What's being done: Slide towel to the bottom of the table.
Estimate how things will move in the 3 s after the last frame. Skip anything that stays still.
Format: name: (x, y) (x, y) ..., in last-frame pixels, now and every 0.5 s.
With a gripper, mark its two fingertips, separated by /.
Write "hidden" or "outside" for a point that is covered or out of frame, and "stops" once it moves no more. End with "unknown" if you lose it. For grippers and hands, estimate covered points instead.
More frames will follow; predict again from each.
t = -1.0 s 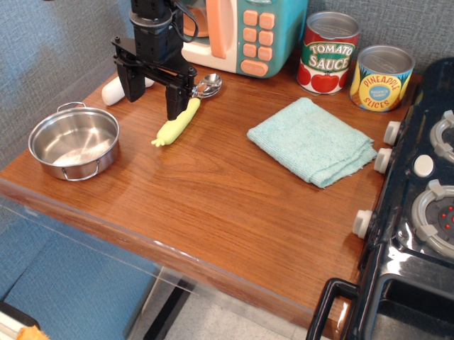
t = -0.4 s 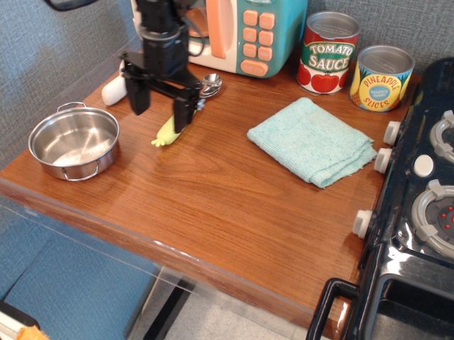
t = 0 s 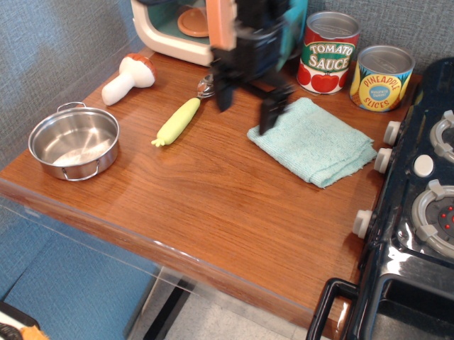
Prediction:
light blue folded towel: (313, 142) (313, 142) (313, 142) (286, 169) (245, 217) (239, 224) (233, 231)
black robot gripper: (223, 110)/(264, 134) (282, 123)/(322, 147) (292, 138)/(328, 161) (264, 164)/(304, 188) (221, 210)/(265, 240) (221, 196)/(270, 225) (221, 182)/(275, 210)

